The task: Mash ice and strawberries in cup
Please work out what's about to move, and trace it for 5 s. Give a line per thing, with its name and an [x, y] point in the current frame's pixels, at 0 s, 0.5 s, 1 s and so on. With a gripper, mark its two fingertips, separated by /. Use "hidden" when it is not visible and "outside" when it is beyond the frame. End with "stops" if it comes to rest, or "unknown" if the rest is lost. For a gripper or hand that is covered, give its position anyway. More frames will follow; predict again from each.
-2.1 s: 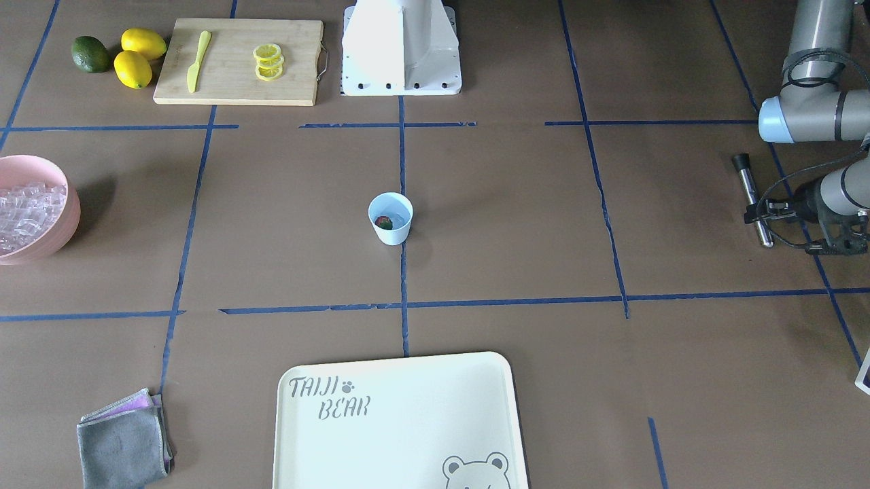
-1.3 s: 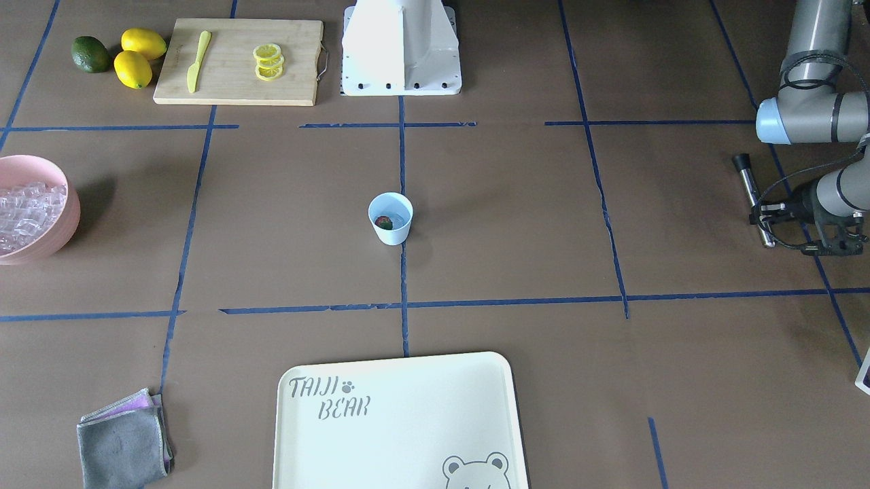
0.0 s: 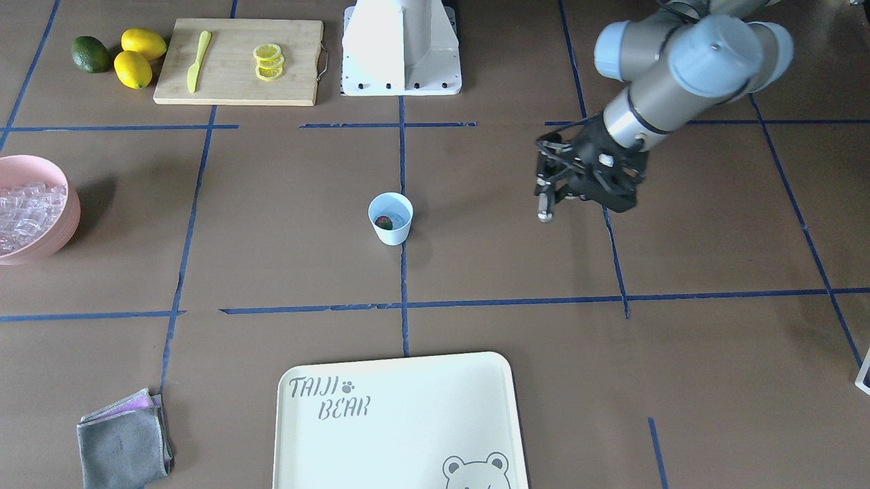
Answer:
steel muddler with black tip: [546, 181] [479, 173] [412, 166] [391, 172] [384, 173] [376, 169] [368, 165] [379, 159] [405, 153] [512, 162] [628, 174]
robot's left gripper: [551, 202]/[537, 194] [445, 195]/[432, 181] [400, 170]/[385, 158] [392, 167]/[377, 156] [385, 184]/[370, 174] [381, 183]/[367, 174] [376, 178]/[362, 168] [360, 141]/[345, 131] [401, 149]/[384, 140] [540, 211]/[523, 202] [680, 218]/[663, 215]

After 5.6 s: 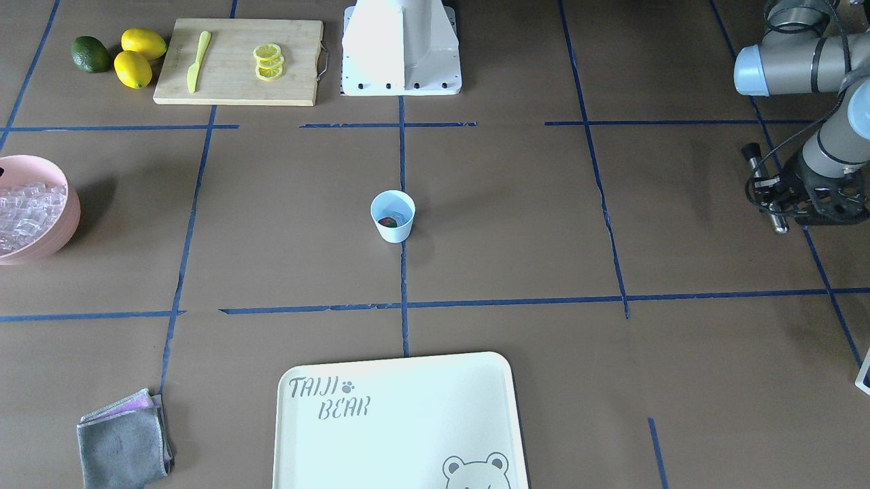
robot's left gripper: [774, 209]/[758, 209] [783, 222]/[768, 223] [773, 221]/[759, 222] [777, 220]/[756, 222] [815, 216]/[765, 219] outside/[835, 193] outside outside stops
robot's right gripper: [1, 174]/outside [1, 173]/outside [2, 173]/outside [2, 172]/outside [1, 172]/outside outside outside outside outside outside outside

